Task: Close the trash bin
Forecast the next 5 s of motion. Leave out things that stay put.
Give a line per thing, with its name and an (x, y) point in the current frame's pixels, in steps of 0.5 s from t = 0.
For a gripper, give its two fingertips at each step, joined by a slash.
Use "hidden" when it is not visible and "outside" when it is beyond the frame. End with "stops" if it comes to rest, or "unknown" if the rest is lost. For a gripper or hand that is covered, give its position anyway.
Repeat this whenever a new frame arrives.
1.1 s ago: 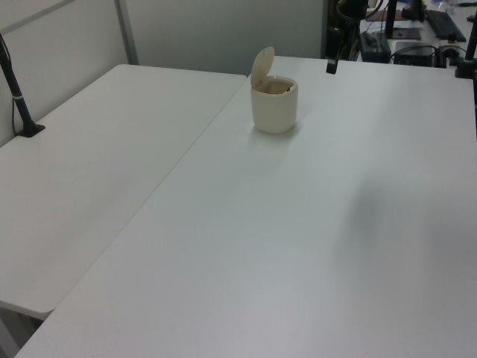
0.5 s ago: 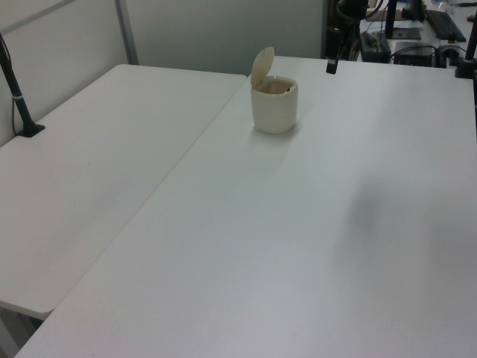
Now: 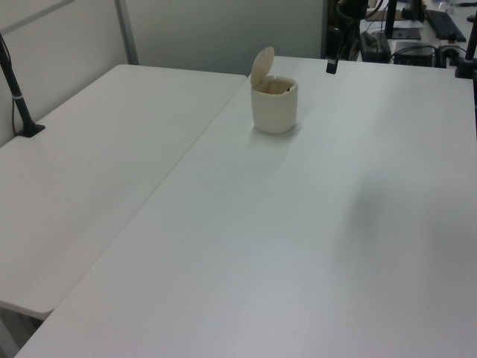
gripper: (344, 59)/(331, 73) (341, 61)/(329, 74) (313, 51)/(300, 56) (281, 40)/(279, 40) (269, 27)/(268, 27) (262, 31)/(262, 31) (261, 37)/(261, 37) (261, 46)/(260, 45) stops

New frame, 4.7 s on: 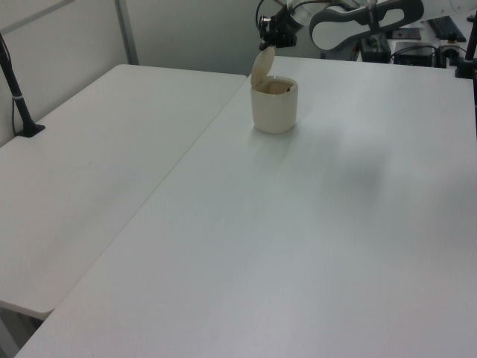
cream trash bin lid: (263, 67) (264, 67) (268, 69) (271, 73) (273, 80) (275, 83) stops
gripper: (261, 49)/(261, 48) (262, 49)/(262, 48) (266, 55)/(266, 55) (271, 62)/(271, 62) (275, 75)/(274, 75) (278, 85)/(277, 85) (279, 86)/(278, 86) (283, 82)/(283, 82) (297, 61)/(296, 61) (327, 60)/(310, 62) (348, 56)/(323, 63)

